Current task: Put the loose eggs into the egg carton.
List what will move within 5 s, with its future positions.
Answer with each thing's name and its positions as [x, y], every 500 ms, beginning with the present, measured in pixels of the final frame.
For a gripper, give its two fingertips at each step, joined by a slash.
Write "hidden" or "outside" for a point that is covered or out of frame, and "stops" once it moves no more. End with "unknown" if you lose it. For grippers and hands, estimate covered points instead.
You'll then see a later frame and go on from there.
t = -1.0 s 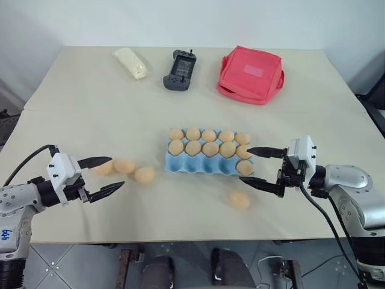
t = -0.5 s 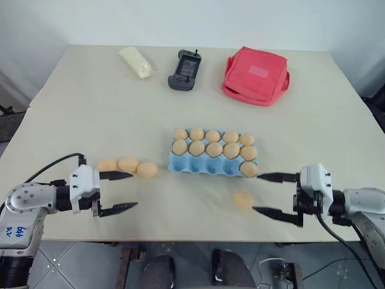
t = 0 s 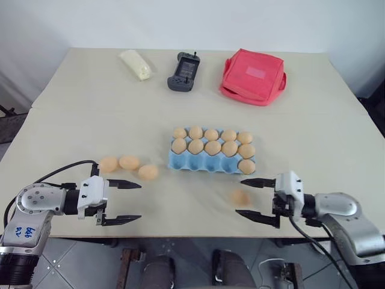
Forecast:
brown egg: [240, 197] [234, 185] [229, 172] [227, 164] [230, 164] stops
brown egg: [148, 172] [146, 169] [144, 171] [144, 171] [147, 171] [159, 159] [182, 152] [194, 155] [205, 158] [213, 161] [213, 161]
left gripper: [142, 187]/[142, 216] [137, 187]/[140, 215] [121, 174]/[128, 200] [88, 173]/[100, 195] [137, 158]/[144, 182] [156, 149]/[162, 168] [184, 143]/[189, 158] [157, 146]/[165, 165] [131, 150]/[140, 173] [111, 151]/[123, 176] [129, 149]/[136, 169]
right gripper: [240, 182]/[235, 210] [223, 176]/[221, 190] [229, 163]/[226, 186] [245, 157]/[242, 185] [247, 157]/[242, 185] [246, 157]/[240, 185] [247, 157]/[239, 184] [241, 155]/[233, 183] [234, 153]/[228, 183] [230, 152]/[223, 183] [231, 152]/[223, 183]

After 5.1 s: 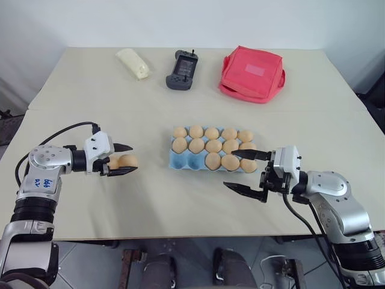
brown egg: [128, 162] [160, 149] [190, 159] [193, 161] stops
brown egg: [110, 163] [109, 165] [108, 164] [106, 163] [109, 164] [106, 164] [108, 166] [122, 163] hidden [143, 145] [145, 144]
left gripper: [133, 149]/[138, 167] [167, 141]/[170, 154] [199, 143]/[199, 161] [128, 143]/[138, 169] [86, 167]/[101, 190] [69, 168]/[88, 185] [115, 151]/[129, 168] [157, 147]/[163, 162] [170, 135]/[177, 155] [146, 128]/[156, 148] [154, 135]/[161, 149]
right gripper: [231, 152]/[223, 182] [232, 151]/[223, 180] [239, 151]/[228, 178] [241, 153]/[229, 181] [252, 159]/[240, 187] [234, 154]/[226, 186] [228, 156]/[222, 188] stops

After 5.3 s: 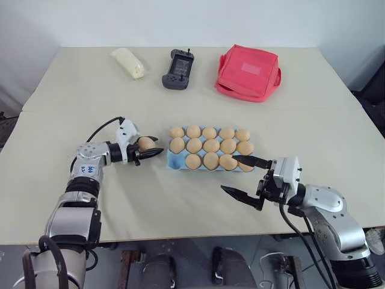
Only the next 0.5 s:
brown egg: [146, 144] [167, 152]
left gripper: [158, 139]/[164, 149] [182, 145]/[185, 161]

